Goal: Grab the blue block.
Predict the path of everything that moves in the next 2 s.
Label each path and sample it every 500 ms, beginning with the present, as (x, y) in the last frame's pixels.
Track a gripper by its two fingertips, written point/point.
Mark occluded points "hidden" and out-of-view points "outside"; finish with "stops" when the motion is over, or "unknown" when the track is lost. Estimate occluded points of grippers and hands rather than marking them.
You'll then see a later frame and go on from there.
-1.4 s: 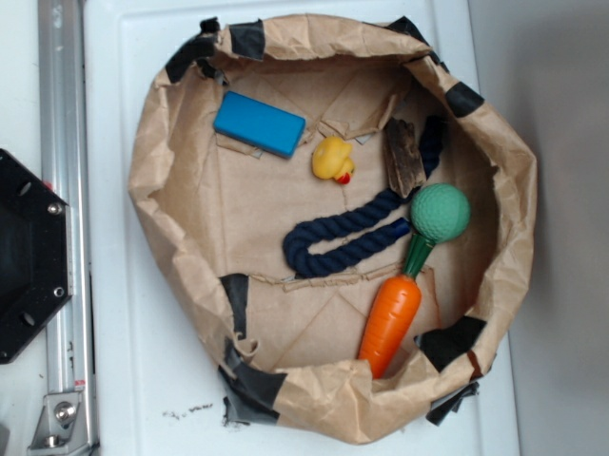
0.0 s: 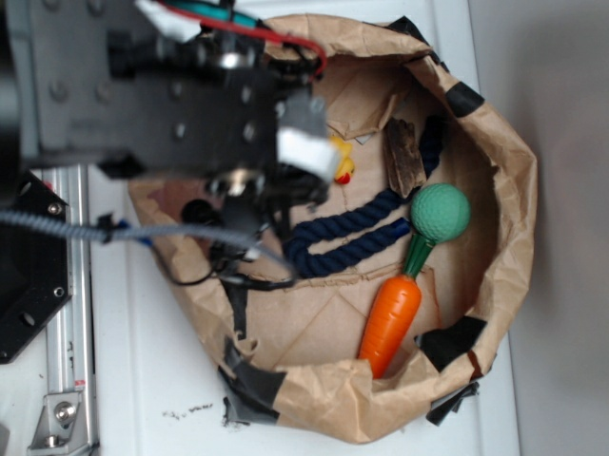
blue block: hidden hidden (263, 132) (274, 152) (285, 172)
black robot gripper: (268, 128)/(247, 205) (268, 114)/(251, 167) (272, 113)/(257, 152) (282, 132)/(267, 173) (293, 151)/(277, 194)

